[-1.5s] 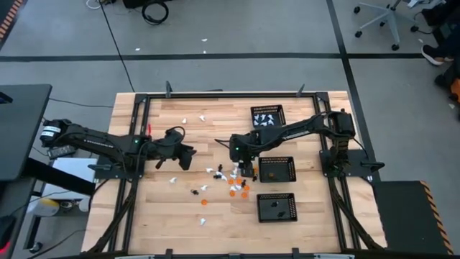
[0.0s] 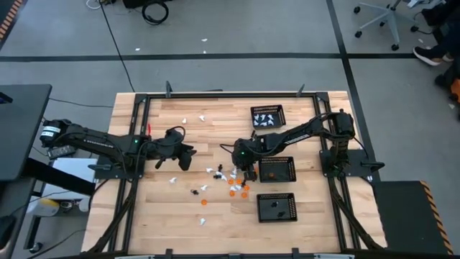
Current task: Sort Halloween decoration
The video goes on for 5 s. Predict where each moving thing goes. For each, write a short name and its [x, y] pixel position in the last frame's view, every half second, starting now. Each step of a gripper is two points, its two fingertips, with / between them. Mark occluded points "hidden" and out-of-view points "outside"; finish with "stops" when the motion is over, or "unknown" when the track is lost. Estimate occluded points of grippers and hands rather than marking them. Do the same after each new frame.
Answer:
robot's right gripper: [238, 168]/[237, 163] [236, 163]/[235, 160] [241, 143]/[242, 140] [265, 116]/[267, 113] [267, 118]/[270, 115] [260, 120]/[261, 116] [254, 137]/[260, 132] [256, 135]/[265, 133] [252, 138]/[261, 136] [255, 138]/[260, 137] [256, 140]/[258, 139]

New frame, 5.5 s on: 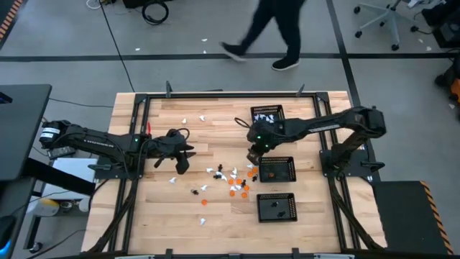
robot's left gripper: [194, 148]/[196, 153] [195, 134]/[198, 137] [194, 133]/[198, 136] [194, 133]/[198, 136] [195, 135]/[198, 139] [193, 137]/[196, 140] [193, 140]/[196, 144] stops
robot's right gripper: [250, 152]/[251, 150] [271, 189]/[270, 186] [285, 209]/[284, 206] [288, 216]/[286, 209] [279, 196]/[277, 188] [246, 179]/[243, 171] [247, 180]/[244, 171] [251, 179]/[248, 170] [250, 179]/[247, 171] [249, 177]/[248, 173] [246, 176]/[244, 171]

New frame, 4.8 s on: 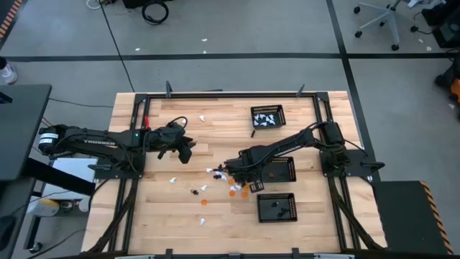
robot's right gripper: [249, 176]/[247, 172] [247, 175]/[246, 170] [263, 171]/[263, 166] [271, 174]/[271, 169] [273, 176]/[273, 170] [274, 175]/[274, 168] [254, 165]/[254, 158] [242, 167]/[242, 160] [249, 171]/[250, 164] stops

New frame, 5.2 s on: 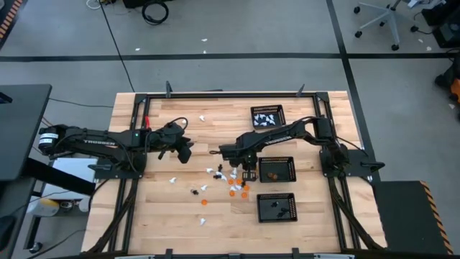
robot's left gripper: [191, 140]/[194, 144] [191, 140]/[194, 144] [190, 140]/[194, 143] [189, 136]/[193, 139] [189, 136]/[193, 139] [183, 134]/[187, 136] [172, 135]/[175, 140] [169, 134]/[170, 143] [166, 138]/[166, 145] [166, 143]/[166, 144] [183, 152]/[183, 153]
robot's right gripper: [250, 167]/[250, 165] [247, 146]/[247, 144] [257, 115]/[258, 113] [261, 117]/[262, 116] [263, 121]/[266, 118] [249, 113]/[251, 109] [235, 130]/[236, 125] [233, 137]/[234, 131] [232, 137]/[234, 131] [233, 136]/[234, 131] [252, 116]/[254, 111]

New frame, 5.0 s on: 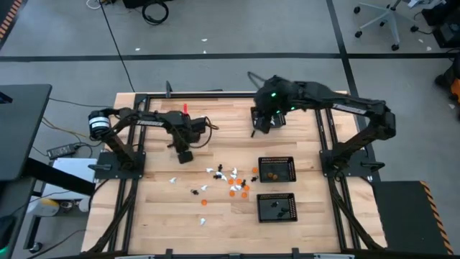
robot's left gripper: [183, 152]/[183, 153] [183, 149]/[184, 152] [173, 139]/[176, 144] [169, 143]/[171, 148] [167, 148]/[169, 152] [167, 151]/[168, 152] [178, 146]/[178, 146] [178, 143]/[180, 146] [173, 147]/[176, 151] [175, 150]/[176, 150] [187, 146]/[187, 146]

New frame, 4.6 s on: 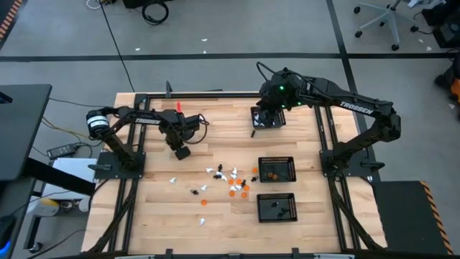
robot's left gripper: [176, 149]/[176, 150] [191, 146]/[191, 146] [198, 147]/[199, 149] [196, 153]/[198, 159] [196, 158]/[196, 158] [203, 157]/[203, 157] [201, 158]/[202, 160] [199, 157]/[200, 163] [193, 158]/[194, 164] [196, 163]/[196, 163] [198, 163]/[198, 163]
robot's right gripper: [254, 110]/[256, 105] [255, 111]/[257, 105] [258, 112]/[260, 107] [256, 114]/[258, 109] [255, 116]/[258, 111] [262, 110]/[264, 105] [253, 121]/[256, 115] [253, 121]/[256, 116] stops

